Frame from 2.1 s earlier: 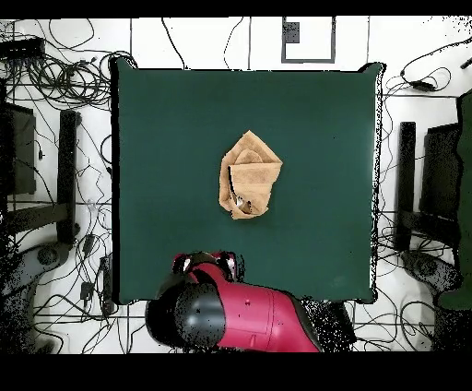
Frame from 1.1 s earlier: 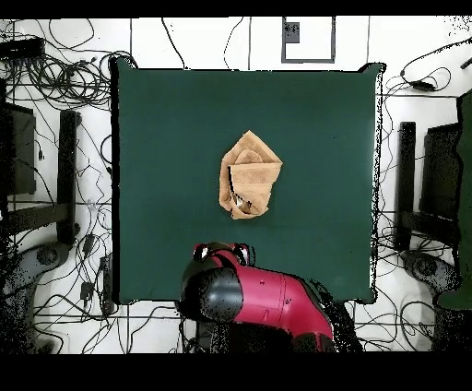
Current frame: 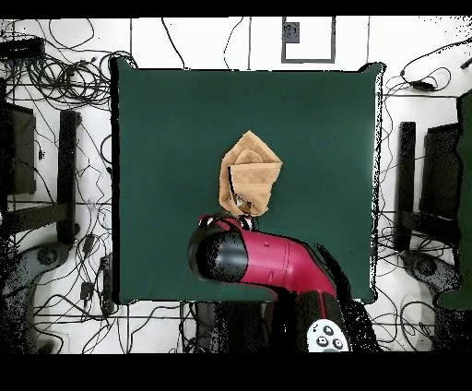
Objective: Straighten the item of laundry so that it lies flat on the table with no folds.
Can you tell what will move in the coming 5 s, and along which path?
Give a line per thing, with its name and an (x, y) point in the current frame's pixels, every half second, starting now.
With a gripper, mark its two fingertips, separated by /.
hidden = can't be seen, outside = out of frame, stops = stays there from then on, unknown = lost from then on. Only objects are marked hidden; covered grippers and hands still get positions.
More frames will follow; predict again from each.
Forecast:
gripper: (224, 216)/(240, 216) (227, 203)/(243, 204) (229, 199)/(245, 199) (230, 192)/(246, 192) (229, 183)/(245, 184) (228, 173)/(244, 173) (227, 170)/(243, 169) stops

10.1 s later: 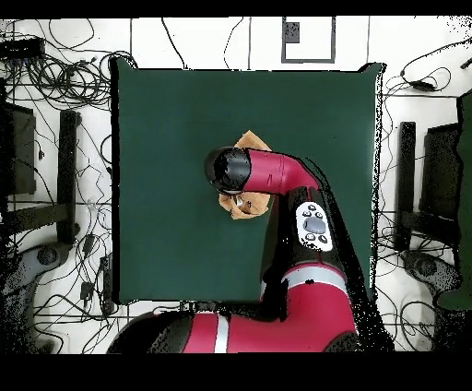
gripper: (229, 166)/(243, 166) (228, 169)/(243, 168) (233, 179)/(234, 179) (233, 181)/(233, 181) (234, 179)/(234, 179) (242, 175)/(242, 175) (258, 171)/(258, 171) (276, 175)/(276, 175) (283, 177)/(283, 177) (283, 173)/(283, 173) (304, 181)/(304, 181)

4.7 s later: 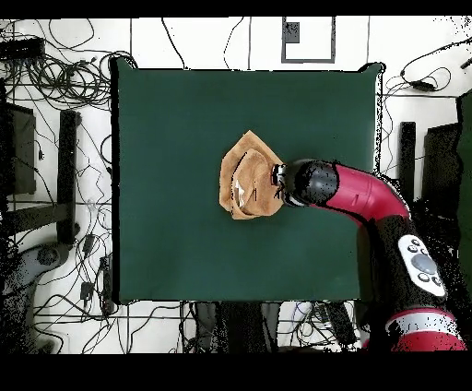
gripper: (288, 173)/(288, 173) (311, 188)/(311, 188) (316, 194)/(316, 194) (305, 196)/(320, 197) (303, 196)/(317, 197) (288, 194)/(303, 194) (275, 187)/(289, 185) (267, 186)/(281, 185) (259, 188)/(273, 186) (252, 186)/(266, 184) (244, 181)/(258, 180)

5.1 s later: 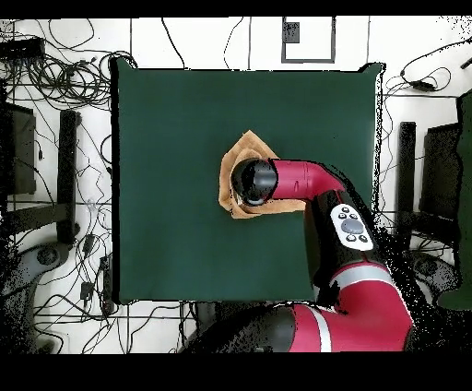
gripper: (245, 180)/(258, 178) (245, 176)/(259, 175) (244, 169)/(257, 168) (240, 167)/(254, 165) (239, 168)/(253, 166) (240, 167)/(254, 166) (239, 170)/(253, 172) (244, 170)/(258, 175) (250, 169)/(262, 175) (243, 171)/(256, 177) (235, 172)/(247, 179)

